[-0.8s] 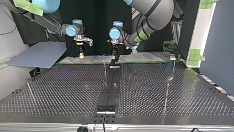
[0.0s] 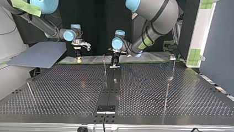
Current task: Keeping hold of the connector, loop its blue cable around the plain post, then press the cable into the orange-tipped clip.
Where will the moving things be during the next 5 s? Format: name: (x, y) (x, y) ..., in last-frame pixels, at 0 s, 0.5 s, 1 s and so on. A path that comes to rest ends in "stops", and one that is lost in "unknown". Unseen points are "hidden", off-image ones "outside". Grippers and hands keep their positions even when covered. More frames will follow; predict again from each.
robot's left gripper: (114, 66) (115, 68) (116, 70) (116, 69) (119, 66) (113, 61) (107, 52) (107, 52) (107, 51) (108, 51) (110, 51)
robot's right gripper: (79, 60) (77, 63) (77, 65) stops

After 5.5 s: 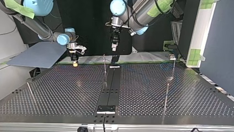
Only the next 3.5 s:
robot's left gripper: (114, 49) (118, 43) (122, 37) stops

